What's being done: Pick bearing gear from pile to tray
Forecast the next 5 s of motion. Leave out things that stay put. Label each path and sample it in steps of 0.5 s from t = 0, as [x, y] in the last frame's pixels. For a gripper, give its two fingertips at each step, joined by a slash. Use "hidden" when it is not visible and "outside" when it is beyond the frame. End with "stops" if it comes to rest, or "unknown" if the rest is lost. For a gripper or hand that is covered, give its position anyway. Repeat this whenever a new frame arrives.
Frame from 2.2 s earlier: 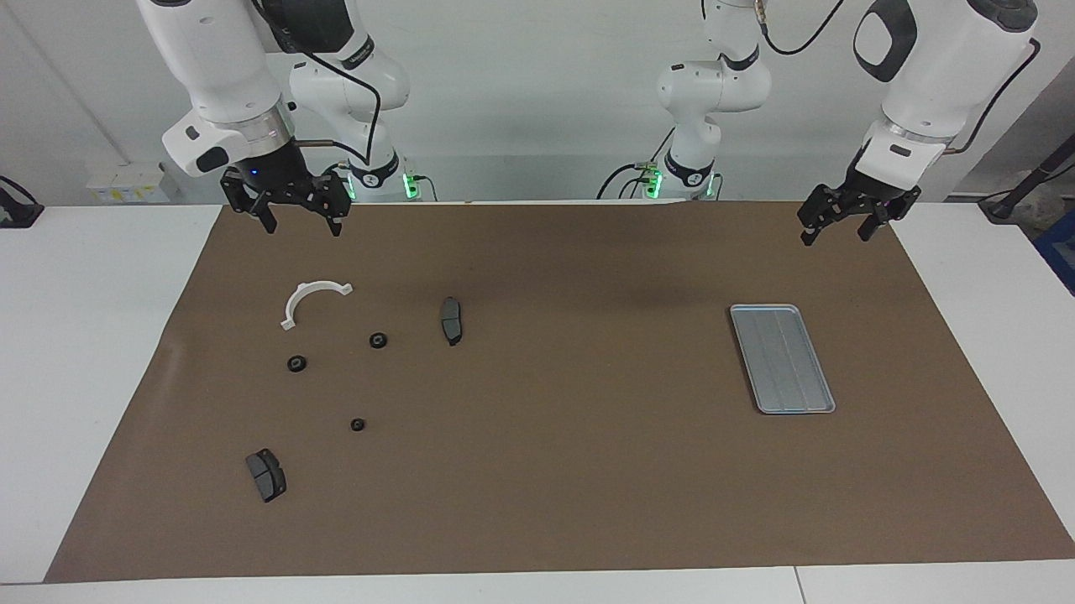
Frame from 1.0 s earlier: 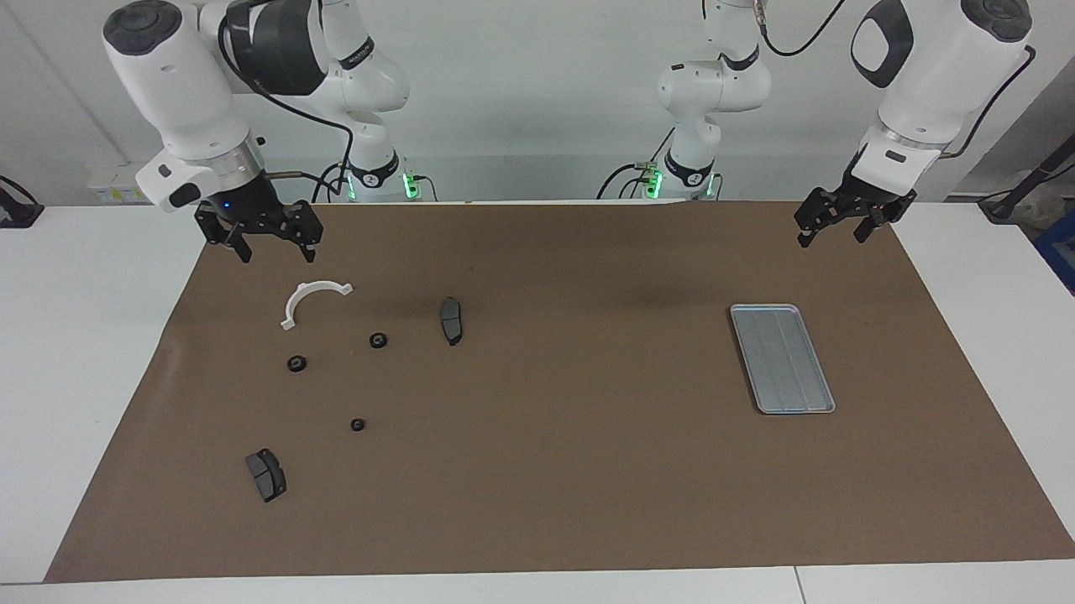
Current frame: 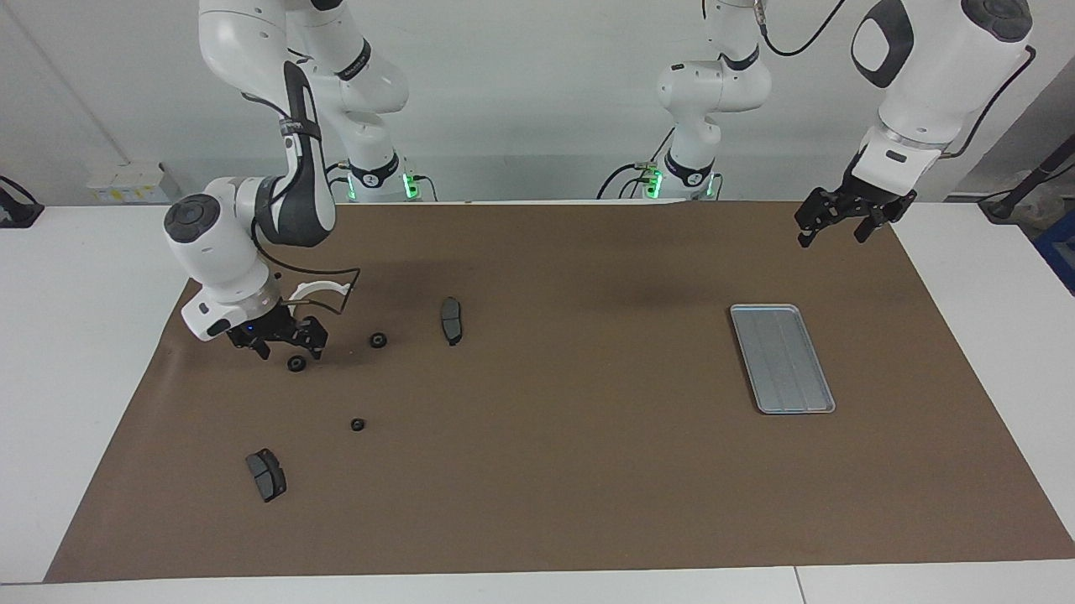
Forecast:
black bearing gear: [297, 364] [297, 364] [297, 364] [299, 365] [323, 363] [402, 350] [480, 339] [538, 339] [557, 339] stops
robot's left gripper: [809, 241]/[862, 236] [810, 241]/[862, 236] [809, 241]/[861, 236] [809, 242]/[861, 236] [808, 242]/[860, 237] [808, 242]/[859, 237] [807, 242]/[859, 237] [806, 242]/[858, 237] [794, 246]/[846, 243] [722, 270]/[772, 264] [627, 322]/[674, 316]
robot's right gripper: [268, 355]/[316, 356] [273, 364]/[317, 363] [279, 363]/[317, 361] [289, 366]/[306, 366] [304, 364]/[322, 364] [385, 353]/[402, 355] [469, 339]/[486, 341] [537, 344]/[553, 346] [547, 337]/[569, 341] [509, 342]/[550, 351] [428, 339]/[473, 346]

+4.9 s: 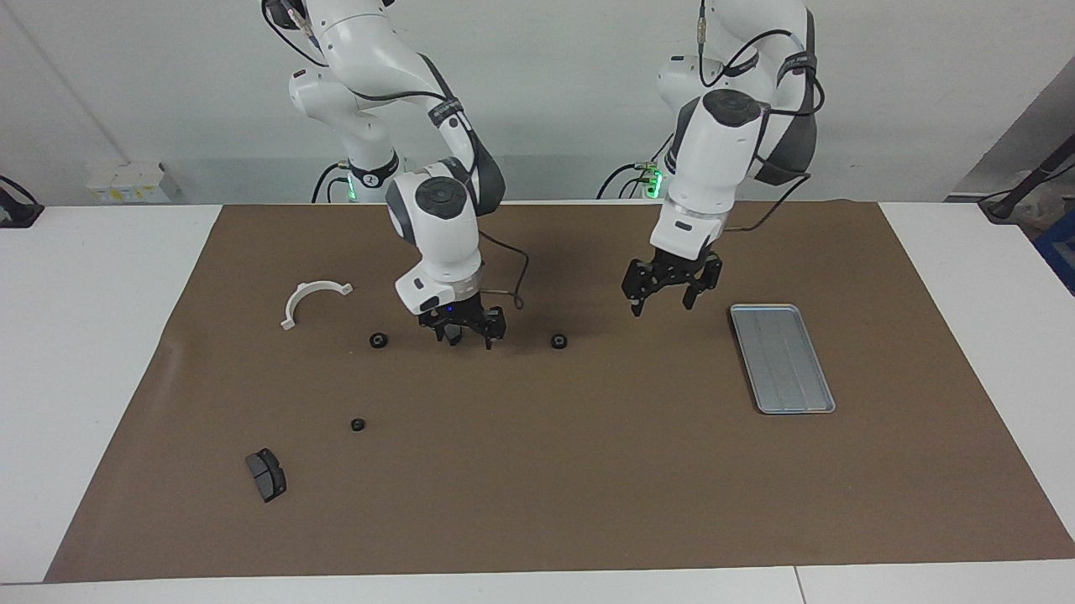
black bearing gear: [559, 341] [559, 341] [559, 341] [559, 341] [559, 341] [559, 341] [559, 341] [562, 342] [579, 350] [694, 366] [798, 371]
black bearing gear: [378, 341] [378, 341] [378, 341] [378, 341] [378, 341] [378, 341] [392, 340] [437, 336] [459, 337] [507, 341] [551, 342]
robot's left gripper: [639, 314]/[687, 307] [572, 356]/[618, 350] [543, 356]/[587, 351] [538, 349]/[574, 346] [543, 351]/[570, 349] [549, 352]/[569, 350] [553, 352]/[567, 351] [553, 352]/[567, 351] [600, 371]/[615, 369] [733, 391]/[748, 388] [814, 371]/[829, 371]
robot's right gripper: [442, 339]/[487, 347] [373, 337]/[418, 340] [364, 337]/[403, 339] [360, 338]/[395, 341] [364, 339]/[391, 341] [371, 342]/[387, 343] [379, 341]/[395, 343] [432, 333]/[448, 336] [460, 335]/[476, 338] [526, 337]/[541, 340] [547, 339]/[564, 343]

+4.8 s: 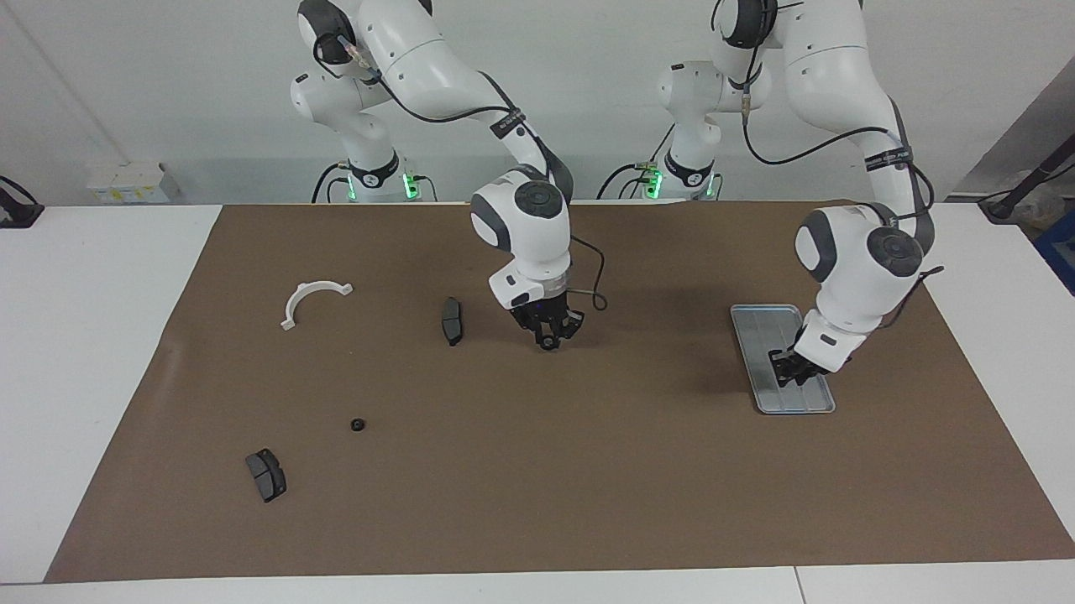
black bearing gear: [789, 377] [808, 363] stops
small black bearing gear: [358, 424] [358, 424] [358, 424] [358, 424] [358, 424] [359, 425] [361, 426] [362, 427] [364, 428] [365, 419] [383, 401]
robot's left gripper: [788, 382]/[803, 381] [807, 368]/[822, 368] [798, 369]/[822, 369] [754, 380]/[787, 376] [607, 367]/[638, 361] [557, 358]/[586, 356] [558, 370]/[589, 369] [564, 390]/[595, 388] [541, 363]/[570, 363] [540, 348]/[566, 347] [543, 344]/[563, 344]
robot's right gripper: [541, 342]/[557, 346] [529, 343]/[563, 352] [440, 366]/[486, 378] [355, 389]/[401, 400] [346, 413]/[385, 423] [344, 419]/[376, 427] [353, 423]/[368, 427] [352, 426]/[368, 429] [353, 427]/[365, 430] [357, 424]/[369, 427] [368, 398]/[381, 401]

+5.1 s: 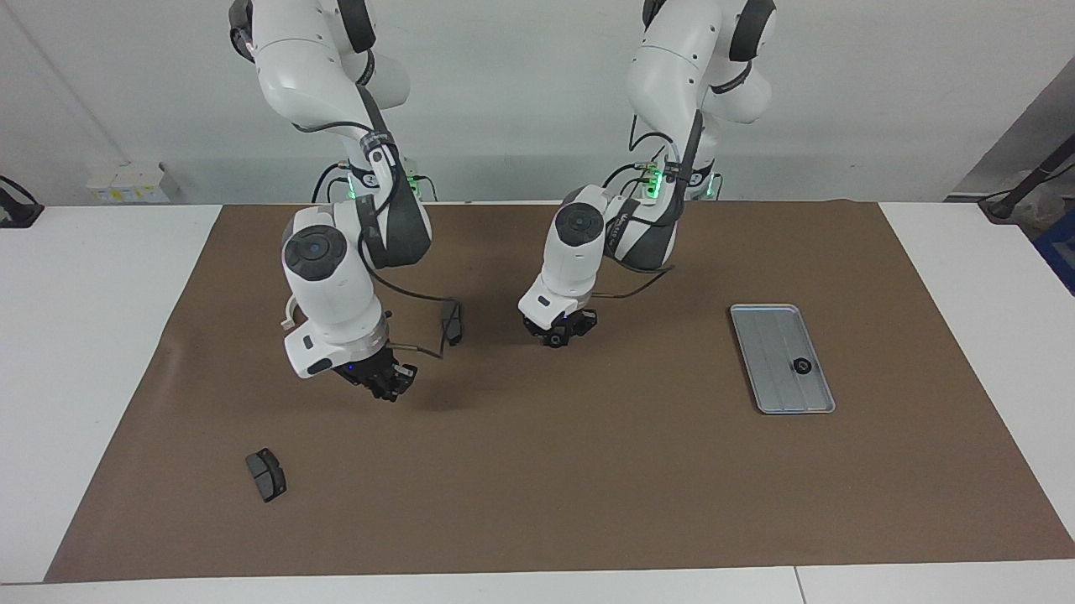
black bearing gear: [554, 341] [554, 341] [569, 351] [661, 374] [746, 364] [765, 350] [763, 358] stops
small black bearing gear: [390, 396] [416, 368] [445, 355] [498, 341] [538, 334] [555, 334] stops
robot's left gripper: [544, 343]/[563, 343] [546, 342]/[562, 342] [557, 351]/[574, 350] [656, 382]/[673, 379] [761, 366]/[778, 364] [762, 352]/[779, 352] [759, 353]/[791, 353] [694, 361]/[727, 358] [579, 349]/[612, 348] [542, 346]/[570, 348] [539, 340]/[565, 342]
robot's right gripper: [379, 395]/[392, 397] [407, 369]/[420, 371] [432, 354]/[445, 357] [492, 342]/[504, 345] [542, 334]/[553, 336] [540, 332]/[567, 337] [487, 339]/[532, 348] [425, 329]/[474, 339] [315, 291]/[370, 300] [228, 241]/[288, 247] [224, 225]/[285, 231]

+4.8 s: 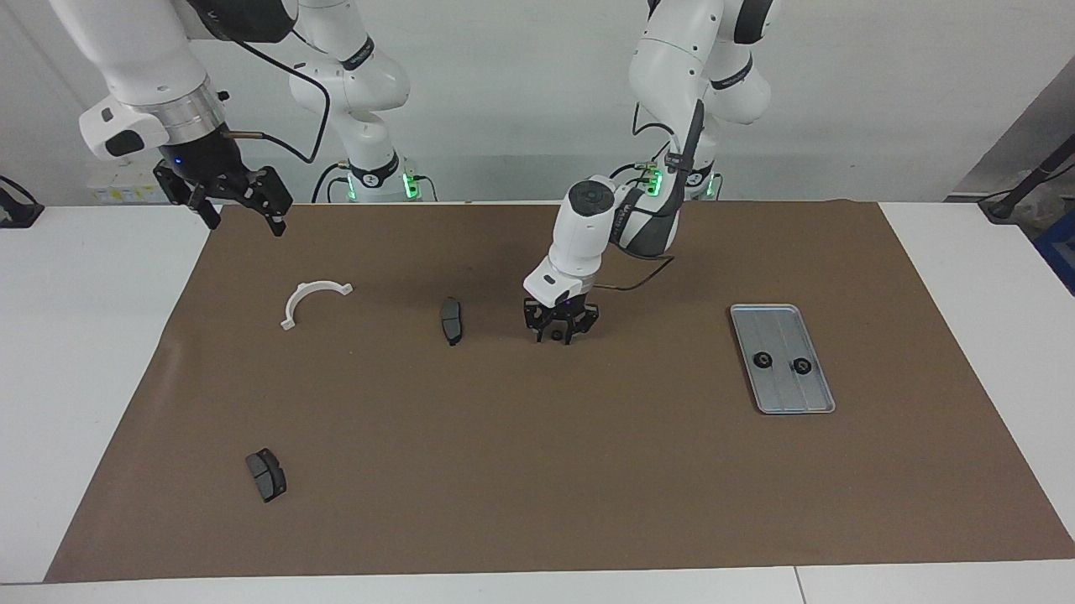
small black bearing gear: [556, 334] [556, 334] [556, 334] [579, 338] [670, 352] [749, 345] [783, 328] stops
robot's left gripper: [538, 341]/[564, 343] [542, 337]/[563, 339] [548, 335]/[559, 336] [553, 338]/[565, 339] [655, 367]/[667, 365] [764, 348]/[775, 348] [775, 328]/[791, 331] [775, 327]/[820, 333] [796, 281]/[845, 285] [829, 232]/[884, 231] [867, 227]/[928, 224]
robot's right gripper: [216, 224]/[277, 231] [237, 221]/[298, 226] [239, 221]/[300, 227] [248, 222]/[308, 227] stops

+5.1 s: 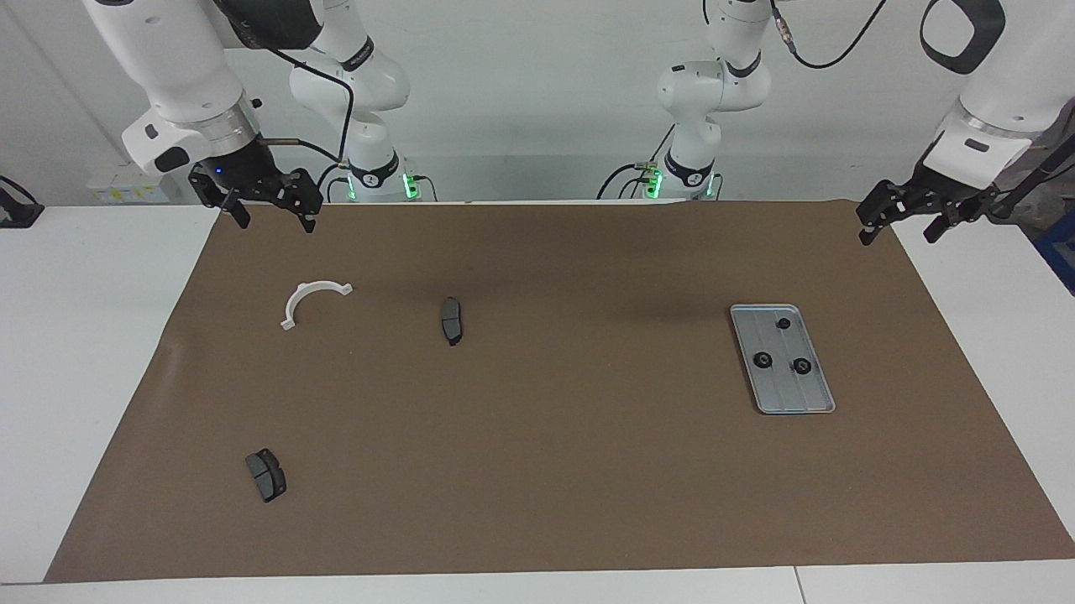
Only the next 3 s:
robot's left gripper: [871, 236]/[932, 233] [860, 263]/[919, 261] [843, 252]/[899, 250] [813, 261]/[869, 262] [796, 261]/[853, 263] stops

